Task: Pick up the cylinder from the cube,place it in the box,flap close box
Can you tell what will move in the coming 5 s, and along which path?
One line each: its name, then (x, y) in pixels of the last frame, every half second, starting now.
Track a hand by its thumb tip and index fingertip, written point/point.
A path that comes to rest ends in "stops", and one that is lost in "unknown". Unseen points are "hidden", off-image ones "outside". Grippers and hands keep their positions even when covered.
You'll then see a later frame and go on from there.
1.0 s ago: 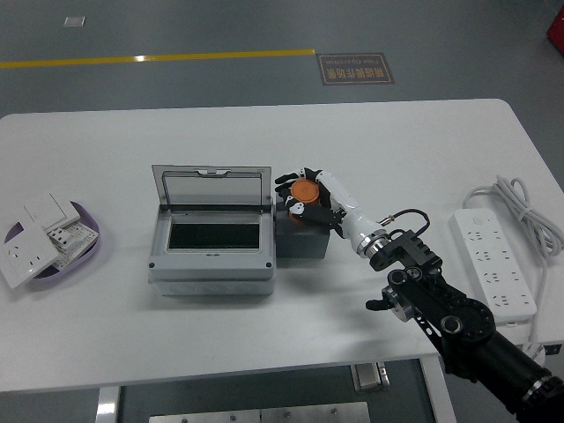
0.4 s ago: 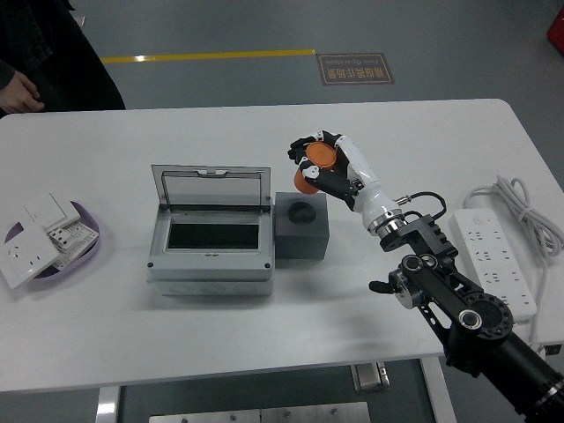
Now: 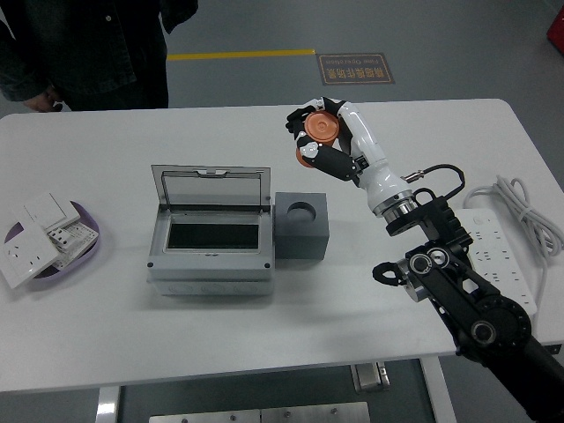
orange cylinder: (316, 138) (240, 171) (218, 214) (234, 223) (237, 229) (233, 227) (231, 232) (232, 241) stops
transparent hinged lid of grey box: (212, 187) (212, 187) (212, 187) (212, 187) (212, 187) (212, 187) (212, 187) (212, 187) (210, 190) (210, 194) (210, 210)
white and black robot hand: (300, 136)/(288, 118) (205, 178)/(191, 164) (191, 229)/(179, 213) (212, 234)/(202, 219) (216, 243)/(205, 221) (209, 241)/(191, 215) (197, 247)/(184, 220) (182, 239)/(176, 206) (181, 169)/(187, 124) (197, 191)/(201, 161) (198, 243)/(192, 210)
human hand on the left: outside (140, 101)/(130, 111) (181, 159)/(153, 189) (182, 170)/(159, 206) (179, 170)/(157, 206) (179, 170)/(157, 206) (179, 170)/(157, 206) (180, 170)/(157, 206) (182, 168)/(157, 207) (183, 168)/(156, 209) (183, 171)/(152, 216)
human hand on the right: (60, 100)/(58, 109) (275, 105)/(279, 111) (263, 167)/(285, 197) (250, 169)/(277, 198) (252, 168)/(274, 200) (253, 168)/(273, 200) (255, 168)/(272, 201) (255, 168)/(271, 204) (255, 166)/(271, 203) (253, 168)/(273, 202) (252, 175)/(280, 202)

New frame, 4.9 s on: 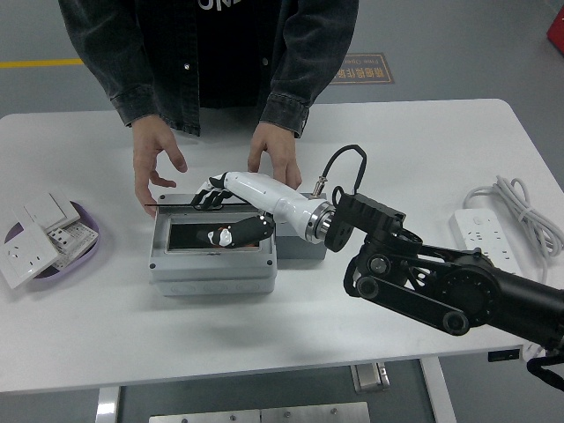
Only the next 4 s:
transparent hinged lid of grey box: (209, 205) (213, 229) stops
white and black robot hand: (199, 235)/(192, 204) (195, 271)/(189, 234) (217, 235)/(209, 205) (285, 165)/(282, 139) (378, 147)/(376, 128) (392, 149)/(389, 131) (389, 151)/(387, 135) (399, 149)/(397, 132) (413, 144)/(412, 126)
human hand on the left: (184, 170)/(155, 215) (181, 175)/(138, 219) (58, 70)/(36, 102) outside outside outside outside outside outside
human hand on the right: (252, 172)/(279, 198) (254, 186)/(287, 218) (207, 106)/(219, 121) outside outside outside outside outside outside

